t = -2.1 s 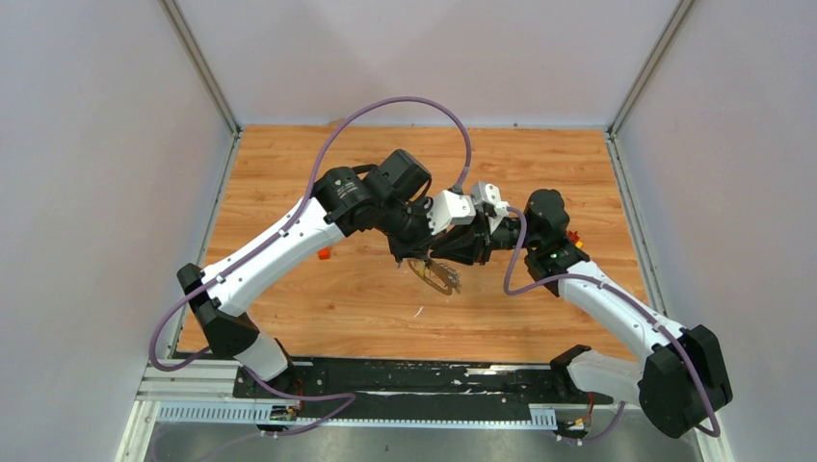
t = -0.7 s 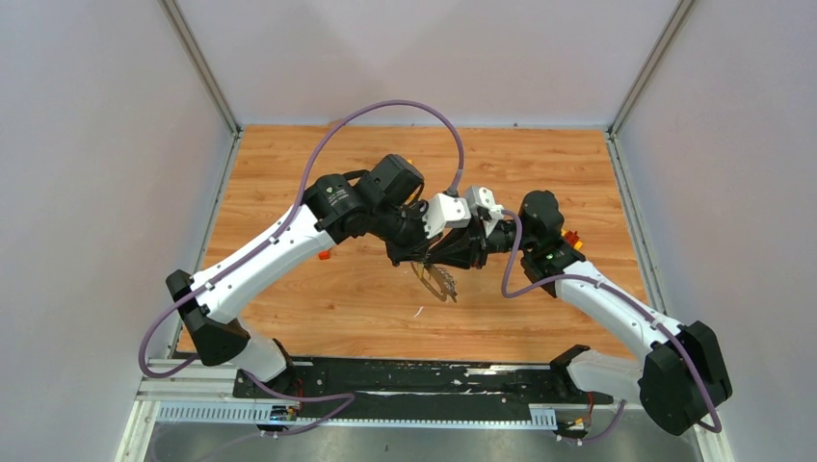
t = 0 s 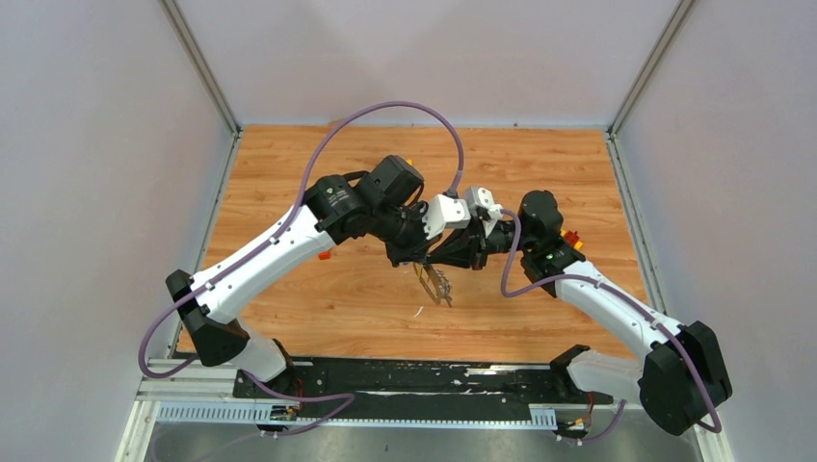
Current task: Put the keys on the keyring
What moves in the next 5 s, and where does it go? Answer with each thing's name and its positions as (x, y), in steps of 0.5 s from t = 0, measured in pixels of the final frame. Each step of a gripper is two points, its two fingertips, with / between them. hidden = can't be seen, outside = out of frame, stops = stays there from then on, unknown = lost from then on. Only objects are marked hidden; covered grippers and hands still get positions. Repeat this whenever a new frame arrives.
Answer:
large metal keyring with keys: (434, 282) (434, 282) (442, 275) (445, 274) (448, 270) (451, 265) (451, 265) (446, 264) (440, 266) (431, 259) (434, 255)
robot's left gripper: (425, 261)/(425, 261) (427, 255)/(428, 260) (419, 249)/(421, 264) (437, 247)/(438, 257) (438, 252)/(438, 252) (436, 250)/(436, 250) (436, 251)/(436, 251) (435, 250)/(435, 250) (431, 252)/(431, 252) (428, 245)/(428, 245) (428, 242)/(428, 242)
robot's right gripper: (425, 259)/(425, 257) (427, 257)/(427, 256) (436, 247)/(436, 245) (437, 246)/(437, 245) (437, 247)/(437, 246) (438, 248)/(438, 246) (438, 249)/(438, 248) (437, 248)/(436, 245) (437, 251)/(437, 236) (438, 250)/(439, 231) (438, 254)/(441, 228)

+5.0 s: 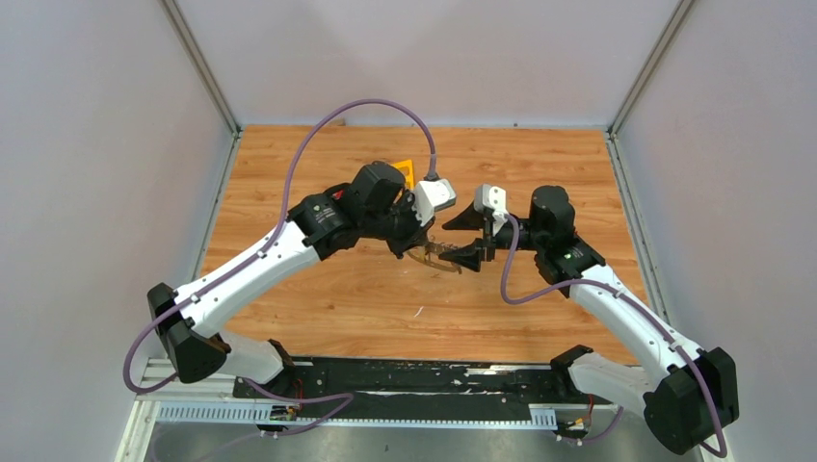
large metal keyring with keys: (434, 255) (430, 250) (428, 246) (428, 244) (431, 245) (434, 251) (432, 263) (425, 266) (424, 271) (425, 277) (427, 278)
robot's left gripper: (428, 242)/(428, 242) (423, 235)/(423, 235) (422, 234)/(422, 234) (422, 233)/(422, 233) (430, 236)/(430, 236) (431, 239)/(431, 239) (425, 245)/(425, 245) (421, 254)/(421, 254) (426, 260)/(426, 260) stops
robot's right gripper: (438, 255)/(441, 228) (437, 243)/(437, 238) (436, 239)/(437, 236) (438, 238)/(439, 235) (445, 242)/(446, 238) (445, 249)/(447, 237) (446, 241)/(450, 226) (436, 246)/(438, 233) (431, 252)/(431, 243) (429, 254)/(429, 248) (428, 256)/(427, 252)

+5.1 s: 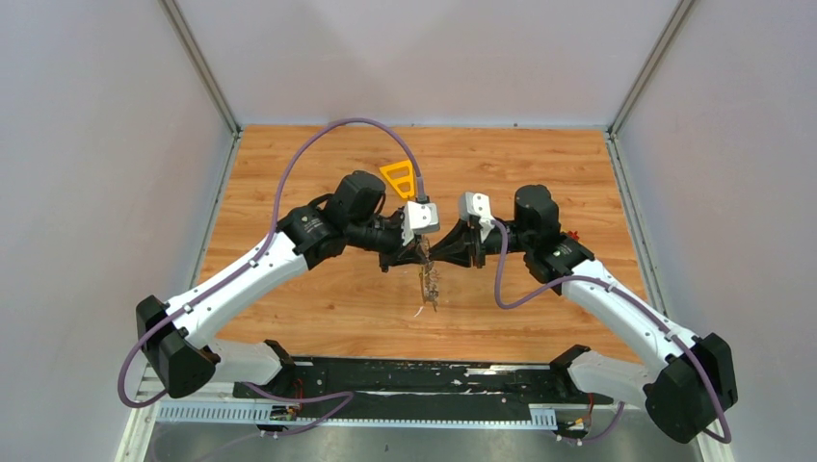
large metal keyring with keys: (428, 278) (430, 280) (431, 281) (434, 278) (435, 276) (438, 272) (442, 269) stops
robot's left gripper: (426, 261)/(426, 261) (426, 261)/(426, 261) (426, 261)/(426, 261) (426, 262)/(426, 262) (426, 253)/(427, 263) (420, 244)/(422, 256) (431, 251)/(431, 253) stops

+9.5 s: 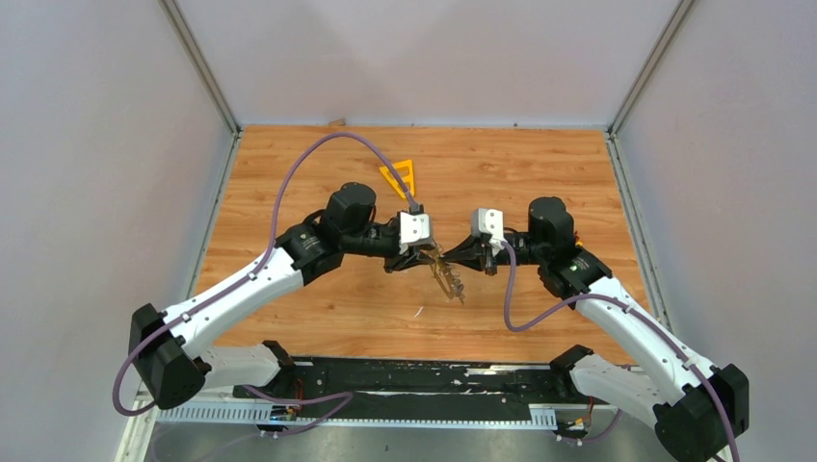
robot's right gripper: (441, 258)/(441, 256) (442, 257)/(442, 256) (442, 257)/(442, 256) (442, 258)/(442, 256) (443, 256)/(443, 255) (443, 258)/(443, 257) (443, 257)/(443, 255) (443, 256)/(443, 255) (443, 256)/(443, 255) (444, 256)/(445, 248) (453, 251)/(456, 234)

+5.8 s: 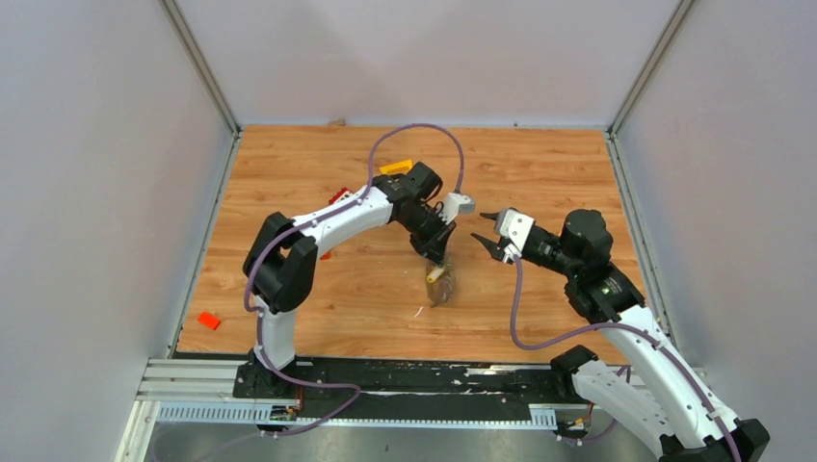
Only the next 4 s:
large metal keyring with keys: (440, 282) (423, 289) (411, 295) (417, 300) stops
robot's left gripper: (442, 265)/(442, 265) (410, 293)/(410, 293) (422, 290)/(422, 290) (434, 299)/(434, 299) (439, 299)/(447, 297) (439, 282)/(452, 285) (420, 279)/(431, 288) (416, 292)/(424, 298) (419, 296)/(425, 300)

